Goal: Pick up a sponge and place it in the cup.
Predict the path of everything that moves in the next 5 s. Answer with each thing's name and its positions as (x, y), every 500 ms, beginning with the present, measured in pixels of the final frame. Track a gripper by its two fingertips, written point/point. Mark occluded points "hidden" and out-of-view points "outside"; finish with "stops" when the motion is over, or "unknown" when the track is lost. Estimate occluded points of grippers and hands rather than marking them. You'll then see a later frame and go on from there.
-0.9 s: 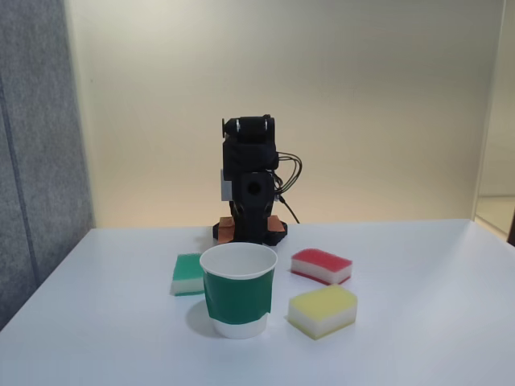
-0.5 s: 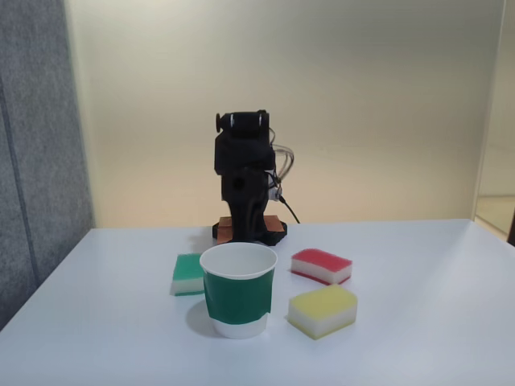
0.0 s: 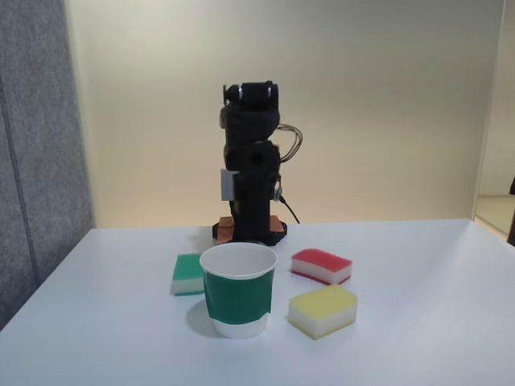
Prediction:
red and white sponge: (321, 266) (321, 266) (321, 266) (321, 266) (321, 266) (321, 266) (318, 264) (310, 254) (289, 225) (264, 219) (239, 214)
black robot gripper: (258, 226)/(256, 224) (295, 227)/(292, 226) (313, 229)/(309, 228) (334, 230)/(329, 229) (339, 233)/(319, 237) (338, 247)/(305, 257) (330, 256)/(306, 264) (316, 250)/(305, 253) (299, 219)/(284, 219) (272, 219)/(261, 217) (245, 220)/(239, 215)

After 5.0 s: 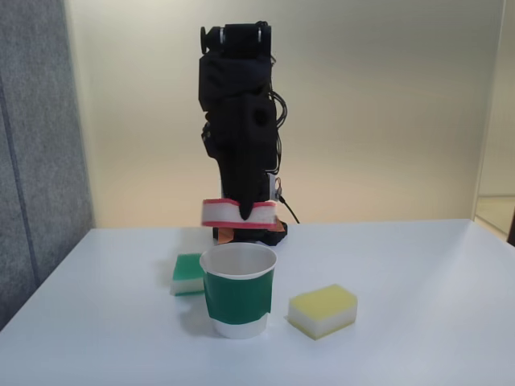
red and white sponge: (239, 214) (242, 277) stops
black robot gripper: (245, 220)/(239, 215) (248, 220)/(225, 224) (256, 175)/(232, 177) (259, 180)/(242, 182) (262, 186)/(252, 186) (265, 196)/(261, 196) (273, 226)/(269, 224) (280, 257)/(276, 253) (257, 254)/(255, 250) (249, 253)/(247, 249) (254, 253)/(252, 249)

